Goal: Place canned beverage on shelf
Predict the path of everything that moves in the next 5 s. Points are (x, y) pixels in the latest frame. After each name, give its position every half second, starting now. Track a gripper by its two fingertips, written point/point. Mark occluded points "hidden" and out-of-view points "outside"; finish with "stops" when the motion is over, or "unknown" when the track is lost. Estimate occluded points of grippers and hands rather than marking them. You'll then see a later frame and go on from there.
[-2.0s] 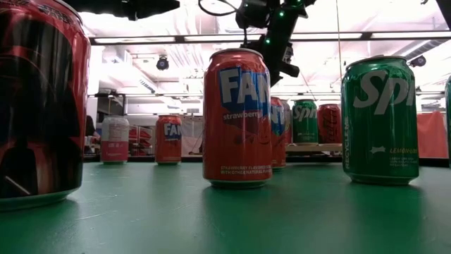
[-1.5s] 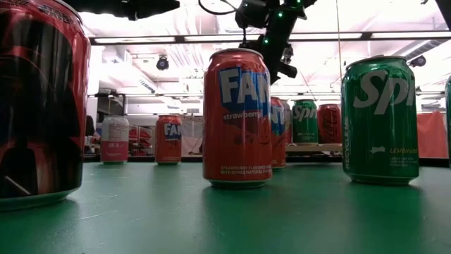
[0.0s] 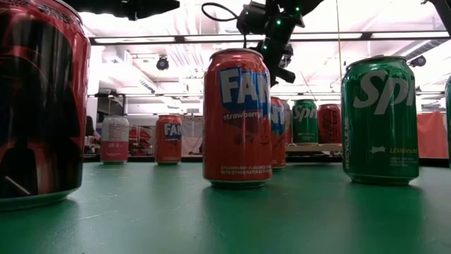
robot's left gripper: (178, 5)/(178, 5) (178, 5)/(178, 5) (178, 5)/(178, 5) (179, 15)/(179, 15) (195, 30)/(195, 30) (197, 27)/(197, 27) stops
robot's right gripper: (254, 101)/(254, 101) (253, 81)/(253, 81) (261, 33)/(261, 33) (283, 44)/(283, 44) (278, 80)/(278, 80) (277, 81)/(277, 81) (275, 78)/(278, 85) (276, 78)/(279, 87) (274, 101)/(279, 103) (263, 97)/(270, 100) (257, 118)/(266, 118)

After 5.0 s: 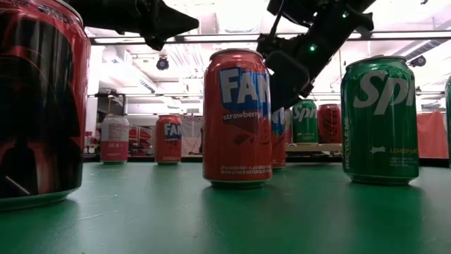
red strawberry Fanta can: (266, 134) (266, 134) (261, 126) (254, 92) (262, 69) (272, 76) (272, 84) (269, 89) (268, 95) (266, 103) (266, 109)
robot's left gripper: (197, 24)/(197, 24) (197, 24)/(197, 24) (197, 23)/(197, 23) (200, 12)/(200, 12) (201, 4)/(201, 4) stops
robot's right gripper: (257, 118)/(266, 118) (258, 118)/(266, 118) (253, 107)/(262, 109) (246, 79)/(256, 85) (254, 52)/(266, 62) (267, 66)/(284, 72) (266, 79)/(282, 82) (262, 81)/(274, 82) (259, 84)/(271, 85) (258, 90)/(271, 91) (258, 99)/(270, 99)

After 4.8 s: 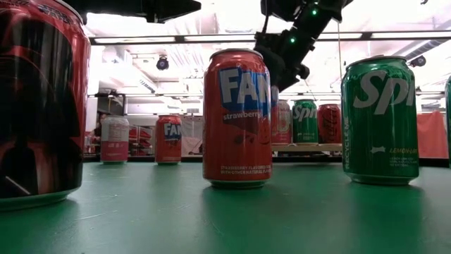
red strawberry Fanta can: (265, 107) (266, 111) (268, 114) (269, 117) (269, 118) (270, 119) stops
robot's right gripper: (257, 96)/(269, 96) (259, 104)/(272, 104) (260, 104)/(273, 104) (260, 105)/(273, 105) (261, 106)/(275, 106) (261, 106)/(275, 106) (261, 106)/(275, 106) (261, 106)/(275, 106) (262, 106)/(277, 104) (262, 102)/(277, 100) (254, 80)/(270, 81)

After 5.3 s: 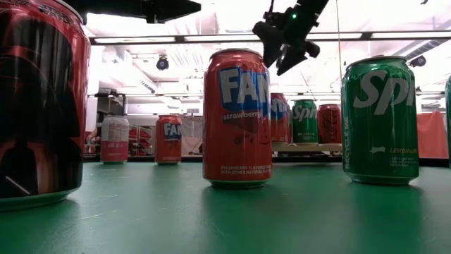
robot's right gripper: (264, 73)/(278, 75) (298, 86)/(298, 86) (289, 97)/(289, 97) (281, 102)/(281, 102) (275, 102)/(275, 102) (273, 104)/(273, 104) (273, 88)/(273, 88) (270, 73)/(270, 73) (272, 85)/(272, 85) (267, 101)/(267, 101) (263, 103)/(263, 103)

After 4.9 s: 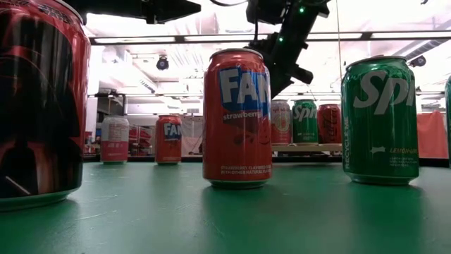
robot's left gripper: (199, 9)/(199, 9) (199, 9)/(199, 9) (199, 9)/(199, 9) (199, 9)/(199, 9) (199, 9)/(199, 9) outside outside outside outside outside outside
robot's right gripper: (264, 103)/(264, 103) (264, 103)/(264, 103) (264, 103)/(264, 103) (264, 84)/(264, 85) (265, 51)/(265, 51) (274, 26)/(274, 26) (276, 21)/(277, 21) (287, 26)/(287, 26) (294, 24)/(294, 24) (295, 22)/(295, 22) (303, 10)/(303, 10)

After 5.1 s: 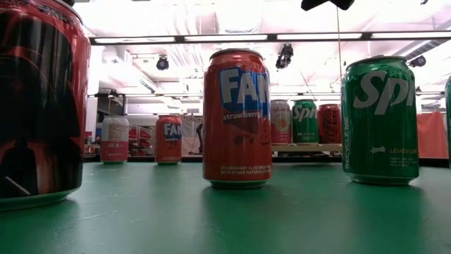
red and black cola can: (30, 101) (30, 101) (30, 101) (30, 101) (73, 58) (142, 23) (203, 13) (226, 8) (242, 2) (246, 0) (251, 3)
robot's left gripper: (71, 3)/outside (80, 25)/outside (89, 57)/outside (87, 86)/outside (98, 50)/(30, 19) outside outside outside outside outside outside
robot's right gripper: (304, 9)/(304, 9) (304, 9)/(304, 9) (304, 10)/(304, 10) (305, 13)/(305, 13) (302, 18)/(302, 18) outside outside outside/(269, 12) outside/(256, 12) outside/(245, 3) (253, 3)/(256, 13)

